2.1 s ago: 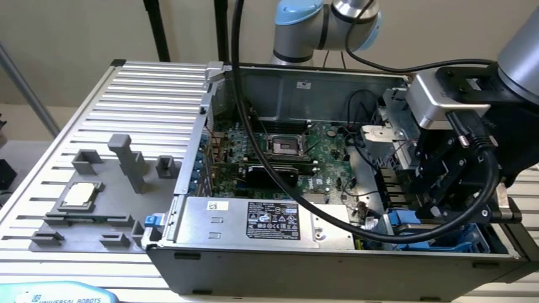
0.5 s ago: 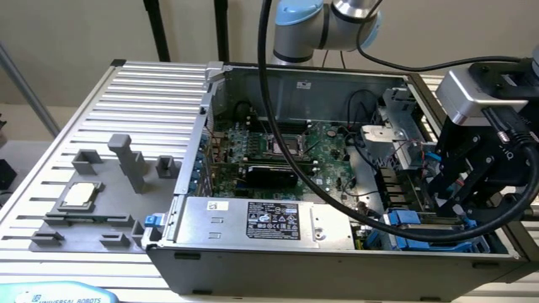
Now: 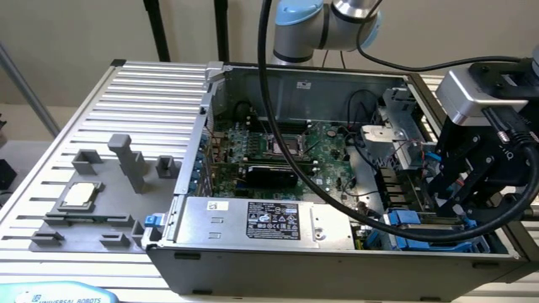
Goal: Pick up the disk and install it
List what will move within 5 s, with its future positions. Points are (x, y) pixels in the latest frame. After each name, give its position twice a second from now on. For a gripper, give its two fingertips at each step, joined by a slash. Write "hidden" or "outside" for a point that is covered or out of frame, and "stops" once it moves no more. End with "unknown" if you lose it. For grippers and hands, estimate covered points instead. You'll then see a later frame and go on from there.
black robot gripper: (427, 189)/(439, 211) (429, 189)/(441, 211) (432, 189)/(444, 210) (436, 189)/(448, 210) (441, 188)/(452, 209) (445, 188)/(456, 209) (450, 187)/(461, 208) (441, 186)/(455, 207) (428, 181)/(447, 208) (413, 177)/(438, 210) (414, 180)/(438, 214)

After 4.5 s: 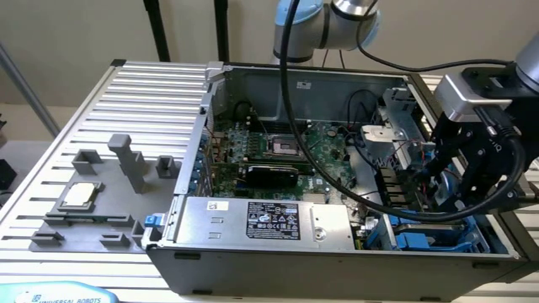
black robot gripper: (413, 177)/(438, 210) (414, 180)/(438, 214) (418, 182)/(441, 218) (428, 184)/(448, 221) (437, 186)/(455, 225) (447, 187)/(463, 228) (453, 189)/(469, 229) (454, 196)/(467, 226) (454, 200)/(465, 223) (452, 199)/(464, 222) (450, 198)/(462, 222)

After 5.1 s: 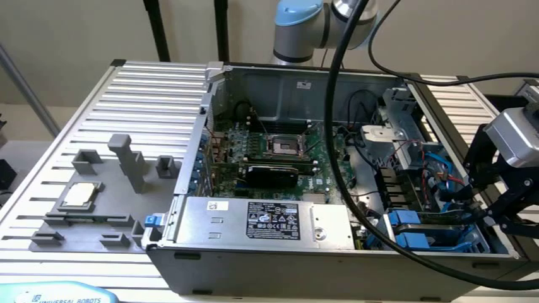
black robot gripper: (450, 198)/(461, 221) (452, 201)/(461, 218) (452, 204)/(459, 216) (451, 206)/(456, 213) (449, 206)/(454, 213) (448, 206)/(453, 212) (443, 205)/(448, 212) (438, 205)/(443, 212) (433, 206)/(438, 213) stops

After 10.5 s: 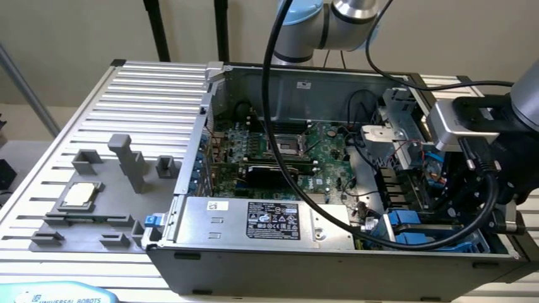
black robot gripper: (430, 206)/(435, 213) (430, 206)/(435, 213) (430, 206)/(435, 213) (430, 207)/(435, 214) (436, 199)/(441, 207) (442, 191)/(447, 199) (441, 186)/(446, 194) (440, 181)/(445, 189) (437, 179)/(442, 187) (434, 180)/(439, 188) (430, 182)/(435, 189)

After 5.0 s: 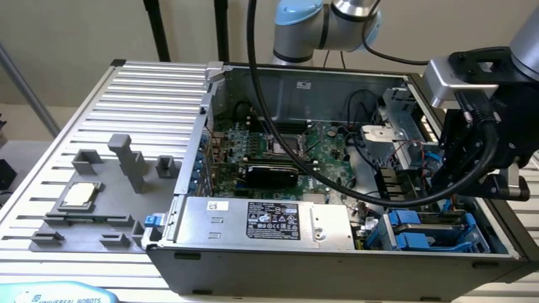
black robot gripper: (430, 182)/(435, 189) (429, 183)/(434, 191) (427, 184)/(432, 192) (424, 184)/(430, 192) (421, 185)/(426, 193) (419, 187)/(424, 195) (418, 190)/(423, 198) (418, 194)/(423, 201) (420, 197)/(425, 205) (421, 200)/(427, 208) (423, 202)/(428, 210)

